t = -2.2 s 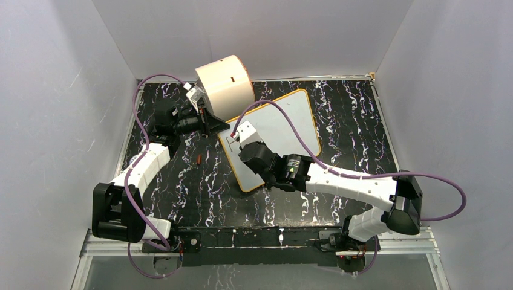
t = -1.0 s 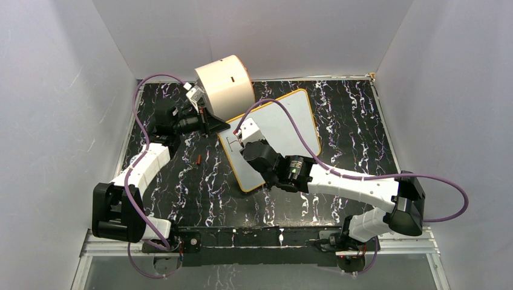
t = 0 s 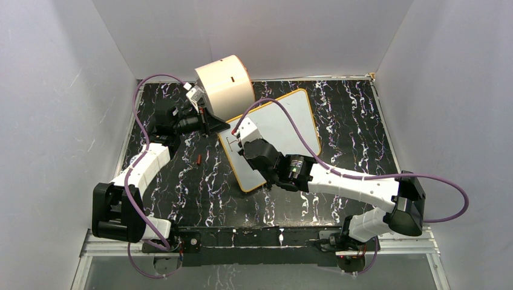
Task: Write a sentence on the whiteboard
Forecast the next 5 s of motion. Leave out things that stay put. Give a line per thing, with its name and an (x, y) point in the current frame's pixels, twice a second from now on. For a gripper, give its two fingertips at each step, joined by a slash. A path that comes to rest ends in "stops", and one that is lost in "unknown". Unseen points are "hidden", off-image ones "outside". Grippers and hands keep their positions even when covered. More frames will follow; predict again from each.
whiteboard marker: (242, 149) (245, 148) (246, 147) (247, 146) (247, 147) (247, 149) (254, 146) stops
robot's right gripper: (249, 148)/(251, 147) (253, 146)/(255, 145) (256, 145)/(258, 143) (256, 144)/(258, 143) (259, 152)/(261, 150) (263, 158)/(264, 156) (260, 145)/(262, 143) (257, 144)/(259, 142) (258, 143)/(260, 142) (260, 143)/(262, 142) (262, 147)/(264, 146)

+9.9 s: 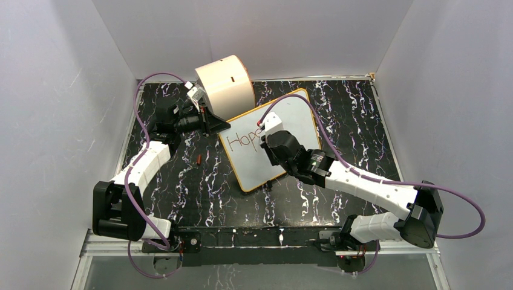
whiteboard marker: (264, 143) (265, 142) (273, 138) (274, 136) (273, 135) (273, 135) (279, 134) stops
robot's right gripper: (269, 147)/(271, 146) (272, 145)/(274, 144) (276, 141)/(278, 140) (278, 139)/(280, 138) (278, 140)/(280, 139) (278, 140)/(280, 139) (282, 139)/(284, 138) (286, 136)/(288, 135) stops

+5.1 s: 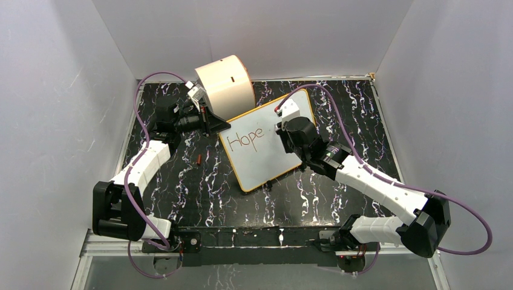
robot's right gripper: (284, 135)/(285, 134) (284, 135)/(286, 134) (284, 134)/(286, 133) (281, 129)/(283, 128) (280, 128)/(282, 127) (277, 130)/(279, 129) (278, 135)/(280, 134) (279, 138)/(281, 137) (281, 145)/(283, 144) (281, 149)/(283, 148) (279, 138)/(281, 137)

